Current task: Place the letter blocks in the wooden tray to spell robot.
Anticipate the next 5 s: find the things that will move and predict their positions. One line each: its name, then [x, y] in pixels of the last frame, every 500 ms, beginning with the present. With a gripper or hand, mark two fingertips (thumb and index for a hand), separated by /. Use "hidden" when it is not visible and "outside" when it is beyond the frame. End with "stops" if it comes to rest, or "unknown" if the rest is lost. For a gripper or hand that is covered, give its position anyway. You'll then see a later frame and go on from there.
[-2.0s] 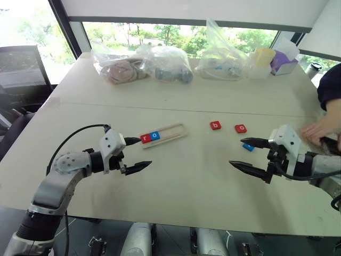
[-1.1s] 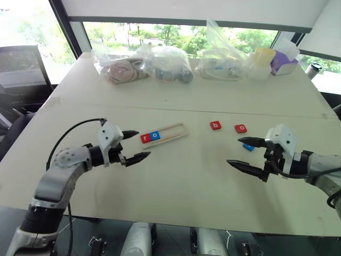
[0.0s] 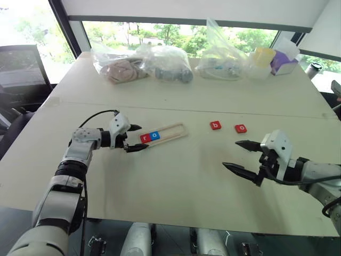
wooden tray: [164, 135] [164, 135] [167, 138] [181, 149] [198, 166] [199, 161] [200, 157] [198, 157] [183, 156] [186, 158] [186, 158]
red letter r block: [145, 138] [145, 138] [149, 140] [160, 149] [176, 161] [178, 157] [180, 154] [177, 154] [164, 153] stops
blue letter o block: [155, 135] [155, 135] [159, 138] [174, 148] [191, 162] [193, 159] [194, 155] [192, 155] [177, 154] [180, 155] [181, 154]
red letter b block: [215, 125] [215, 125] [216, 125] [216, 126] [215, 125] [215, 125] [215, 125] [213, 125] [197, 123] [200, 123] [201, 123]
red letter o block: [240, 129] [240, 129] [241, 129] [241, 129] [240, 129] [240, 129] [240, 129] [237, 128] [220, 124] [224, 125] [225, 125]
blue letter t block: hidden hidden hidden [250, 146] [249, 146] [249, 146] [248, 146] [246, 145] [229, 139] hidden hidden
left gripper: [142, 127]/[149, 145] [146, 129]/[152, 148] [150, 133]/[156, 149] [163, 142]/[165, 160] [180, 154]/[179, 174] [182, 150]/[182, 169] [183, 147]/[183, 165] [181, 143]/[181, 166] [145, 142]/[148, 163] [137, 138]/[145, 157] [137, 129]/[149, 148]
right gripper: [235, 142]/[222, 163] [235, 142]/[221, 163] [234, 142]/[221, 163] [235, 143]/[221, 163] [237, 143]/[223, 163] [237, 142]/[223, 162] [238, 142]/[223, 162] [238, 140]/[222, 159] [230, 125]/[210, 137] [213, 120]/[197, 127] [204, 120]/[191, 126]
human hand: outside outside outside outside outside outside outside [338, 94]/[332, 102] [315, 83]/[308, 92] [323, 84]/[315, 94] [323, 85]/[316, 94]

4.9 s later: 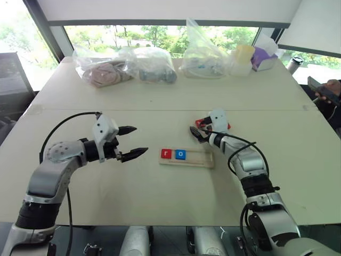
red letter b block: [200, 123] [203, 125] [223, 139] [238, 155] [242, 164] [242, 165] [243, 165] [240, 165] [225, 161] [210, 157] [198, 154]
left gripper: [137, 129]/[149, 148] [138, 129]/[150, 148] [147, 130]/[158, 150] [154, 134]/[163, 154] [158, 140]/[165, 163] [159, 142]/[165, 165] [159, 139]/[166, 163] [157, 139]/[164, 163] stops
right gripper: [203, 119]/[190, 126] [206, 121]/[197, 126] [227, 136]/[218, 140] [242, 152]/[231, 156] [246, 159]/[232, 162] [247, 158]/[230, 167] [247, 150]/[244, 174] [239, 152]/[242, 175] [226, 151]/[227, 169] [212, 151]/[211, 163] [200, 148]/[198, 160]

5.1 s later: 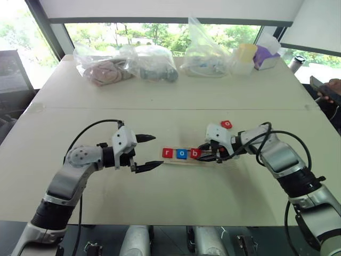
red letter o block: [226, 124] [226, 124] [226, 124] [226, 124] [225, 124] [225, 124] [225, 124] [229, 128] [243, 145] [245, 162] [241, 163]
left gripper: [156, 138]/[164, 162] [156, 137]/[165, 161] [157, 137]/[165, 160] [157, 136]/[166, 159] [159, 137]/[167, 160] [161, 137]/[170, 160] [161, 138]/[170, 162] [162, 137]/[172, 161] [167, 138]/[176, 161] [170, 138]/[178, 162] [169, 139]/[175, 164]
right gripper: [198, 148]/[196, 159] [198, 148]/[196, 159] [197, 149]/[196, 160] [193, 143]/[192, 165] [207, 128]/[202, 146] [224, 116]/[213, 127] [224, 117]/[212, 126] [230, 124]/[221, 128] [245, 141]/[236, 145] [249, 155]/[238, 160] [253, 141]/[235, 155]

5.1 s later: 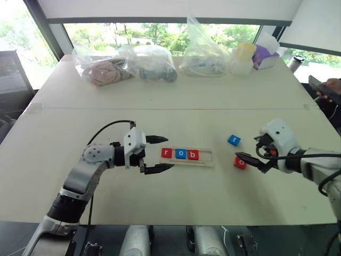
red letter o block: [240, 163] [240, 163] [237, 162] [221, 160] [207, 158] [206, 155] [206, 154] [206, 155] [206, 155] [205, 155] [200, 155]
left gripper: [169, 140]/[175, 165] [168, 137]/[174, 162] [167, 136]/[173, 161] [166, 135]/[173, 160] [165, 135]/[173, 160] [165, 134]/[174, 159] [166, 134]/[174, 158] [166, 134]/[175, 158] [164, 135]/[173, 160] [161, 136]/[169, 161] [158, 133]/[166, 158]
right gripper: [254, 138]/[235, 154] [246, 147]/[235, 166] [237, 154]/[232, 173] [221, 154]/[218, 169] [207, 153]/[206, 165] [204, 149]/[204, 161] [204, 146]/[203, 162] [210, 137]/[208, 159] [214, 133]/[211, 153] [212, 133]/[210, 153] [207, 134]/[204, 155]

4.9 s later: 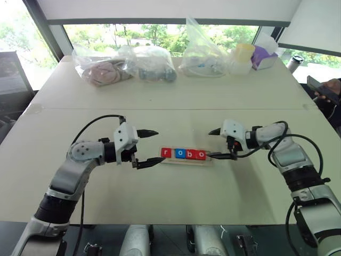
blue letter o block: [180, 154] [175, 153] [174, 153] [174, 153] [173, 153] [174, 153] [174, 153] [173, 153] [171, 154] [173, 154] [174, 153]
red letter b block: [191, 154] [185, 154] [184, 154] [184, 154] [183, 154] [184, 154] [184, 154] [183, 154] [181, 154] [182, 154] [184, 155]
red letter o block: [201, 155] [195, 155] [194, 154] [193, 154] [193, 155] [194, 155] [193, 155] [193, 155] [191, 155] [192, 155] [194, 156]
blue letter t block: hidden hidden hidden [232, 140] [232, 139] hidden hidden hidden [234, 154] [235, 157] [237, 160]
left gripper: [159, 133]/[166, 158] [157, 132]/[164, 157] [159, 131]/[166, 156] [163, 131]/[169, 156] [166, 130]/[172, 155] [167, 130]/[174, 155] [169, 130]/[175, 155] stops
right gripper: [208, 134]/[206, 155] [201, 137]/[200, 158] [218, 128]/[210, 145] [240, 117]/[224, 129] [238, 131]/[223, 133] [239, 138]/[229, 137] [241, 139]/[232, 138] [240, 144]/[229, 146] [238, 151]/[227, 155] [241, 149]/[227, 154] [250, 134]/[233, 149]

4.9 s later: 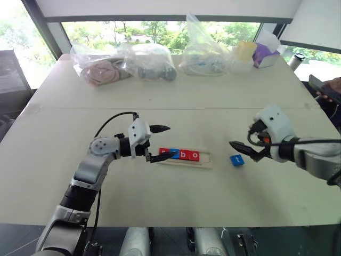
blue letter t block: [237, 160] [236, 159] [237, 160] [238, 160] [238, 161] [230, 157] [214, 158] [208, 155] stops
left gripper: [170, 128]/[177, 153] [164, 129]/[170, 153] [157, 125]/[164, 150] [155, 124]/[164, 148] [158, 123]/[166, 147] [159, 123]/[168, 147] [160, 126]/[167, 151] stops
right gripper: [250, 130]/[229, 142] [249, 153]/[251, 178] [232, 152]/[236, 176] [228, 151]/[232, 174] [235, 154]/[237, 169] [231, 152]/[232, 163] [216, 153]/[216, 164] [210, 150]/[209, 161] [209, 150]/[209, 161] [208, 145]/[208, 162] [210, 137]/[212, 158]

